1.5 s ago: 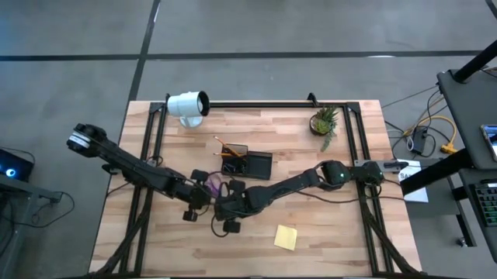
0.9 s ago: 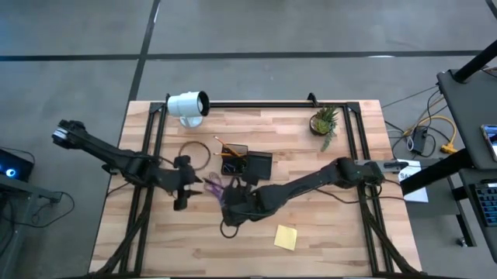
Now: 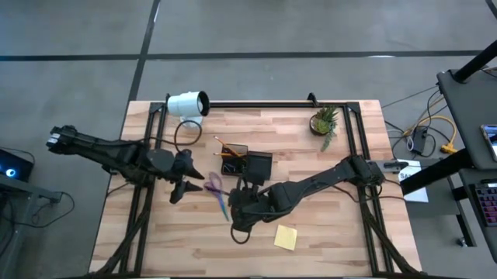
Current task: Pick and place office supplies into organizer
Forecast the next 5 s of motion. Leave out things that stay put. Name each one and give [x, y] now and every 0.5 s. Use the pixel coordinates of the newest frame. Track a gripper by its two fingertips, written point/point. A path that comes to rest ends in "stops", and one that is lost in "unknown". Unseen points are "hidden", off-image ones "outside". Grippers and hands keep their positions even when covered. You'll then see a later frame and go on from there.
dark pen: [218, 191] [217, 195] [215, 198] [215, 194] [215, 190] [216, 154] hidden hidden hidden hidden [224, 154]
robot's left gripper: [204, 178]/[202, 187] [209, 189]/[207, 198] [213, 194]/[209, 202] [212, 189]/[211, 194] [212, 186]/[211, 187] [205, 152]/[205, 153] [218, 142]/[217, 143] [225, 142]/[224, 143] [232, 146]/[228, 149] [225, 149]/[222, 157] [204, 182]/[200, 187]
robot's right gripper: [236, 198]/[237, 196] [236, 203]/[236, 202] [235, 202]/[235, 201] [234, 197]/[235, 196] [234, 195]/[235, 193] [263, 192]/[267, 185] [271, 200]/[275, 194] [278, 213]/[282, 208] [279, 214]/[282, 209] [278, 211]/[281, 206] [263, 211]/[265, 206]

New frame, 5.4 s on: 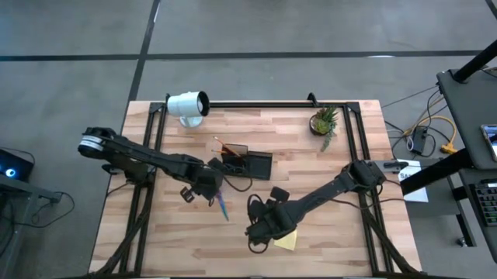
purple-handled scissors: [217, 194] [217, 194] [216, 193] [216, 188] [216, 188] [216, 188] [216, 188] [216, 187] [216, 187] stops
robot's left gripper: [214, 182]/[210, 186] [217, 181]/[213, 185] [215, 180]/[213, 183] [211, 176]/[210, 177] [205, 172]/[205, 172] [207, 177]/[207, 177] [211, 175]/[209, 179] [210, 173]/[207, 178] [207, 179]/[206, 180] [208, 177]/[207, 179] [207, 174]/[205, 176]
robot's right gripper: [263, 214]/[265, 208] [263, 214]/[265, 209] [263, 214]/[265, 209] [263, 213]/[265, 208] [261, 210]/[262, 207] [242, 214]/[244, 211] [243, 215]/[245, 211] stops

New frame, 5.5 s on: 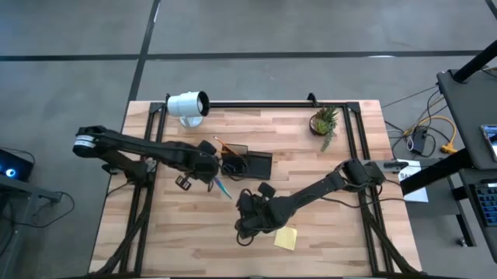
purple-handled scissors: [214, 178] [217, 156] [220, 133] [224, 140] [224, 143] hidden [224, 141] [224, 141] [224, 141] [224, 143] [224, 147]
robot's left gripper: [205, 166]/[204, 168] [204, 138]/[203, 140] [211, 119]/[210, 121] [215, 123]/[215, 124] [221, 131]/[220, 132] [220, 115]/[220, 115] [196, 97]/[196, 97] [199, 115]/[200, 116] [211, 129]/[211, 129] [212, 127]/[212, 127] [217, 135]/[218, 135]
robot's right gripper: [244, 204]/[246, 201] [254, 192]/[256, 189] [257, 192]/[260, 190] [260, 200]/[263, 198] [263, 205]/[266, 203] [263, 202]/[265, 200] [262, 195]/[264, 193] [260, 187]/[263, 185] [260, 187]/[263, 185] [261, 190]/[264, 188] [262, 192]/[265, 190]

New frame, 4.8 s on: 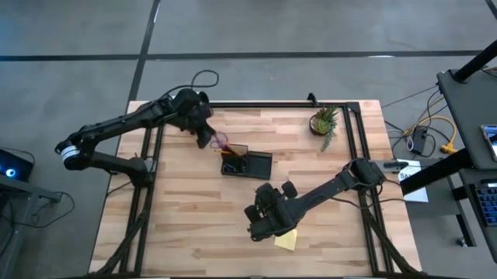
robot's left gripper: [215, 129]/[216, 130] [201, 110]/[201, 111] [206, 138]/[206, 139] [190, 135]/[190, 135] [174, 135]/[173, 135] [192, 148]/[192, 149] [197, 185]/[197, 185] [203, 203]/[202, 203] [210, 223]/[209, 223] [215, 228]/[214, 228] [215, 227]/[215, 227]
robot's right gripper: [262, 192]/[264, 191] [262, 194]/[265, 192] [262, 198]/[265, 196] [269, 177]/[270, 176] [292, 161]/[292, 161] [275, 210]/[275, 210] [282, 238]/[282, 238] [289, 238]/[292, 231] [288, 235]/[289, 224] [288, 231]/[288, 220] [286, 231]/[286, 224]

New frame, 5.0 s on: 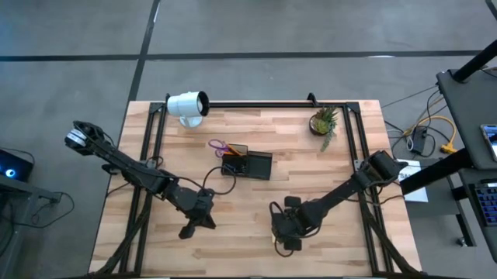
yellow sticky note pad: [283, 232] hidden hidden hidden hidden hidden hidden hidden [277, 211] stops
robot's left gripper: [215, 227]/[215, 227] [216, 226]/[216, 226] [215, 224]/[215, 224] [215, 223]/[214, 223] [215, 222]/[215, 223] [214, 222]/[214, 222] [220, 211]/[220, 212] [237, 209]/[236, 209] [264, 208]/[263, 209] [271, 194]/[270, 198] [270, 189]/[270, 194]
robot's right gripper: [286, 231]/[286, 224] [283, 219]/[283, 219] [275, 194]/[275, 194] [285, 215]/[285, 211] [284, 225]/[282, 212] [282, 218]/[280, 207] [279, 215]/[280, 205] [283, 219]/[287, 210] [286, 219]/[288, 216] stops

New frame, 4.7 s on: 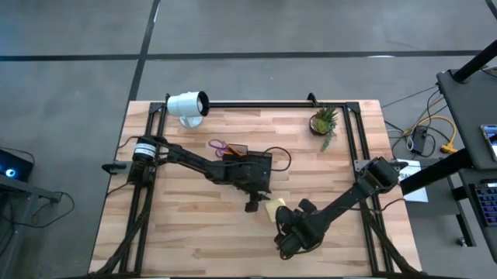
yellow sticky note pad: [277, 211] [277, 211] [276, 210] [271, 209] [268, 201] [266, 176] [263, 165] [264, 168] stops
robot's left gripper: [271, 191]/[270, 196] [271, 193]/[270, 198] [272, 198]/[270, 203] [270, 205]/[268, 209] [270, 206]/[270, 206] [264, 183]/[264, 183] [256, 163]/[256, 163] [260, 164]/[260, 164] [262, 169]/[260, 175] [260, 170]/[258, 181] [251, 158]/[250, 171]
robot's right gripper: [286, 223]/[290, 218] [286, 219]/[288, 217] [282, 217]/[283, 216] [280, 213]/[281, 211] [275, 214]/[276, 212] [284, 202]/[285, 200] [286, 196]/[288, 194] [290, 196]/[292, 194] [291, 200]/[295, 197] [291, 201]/[296, 197] [292, 213]/[296, 209]

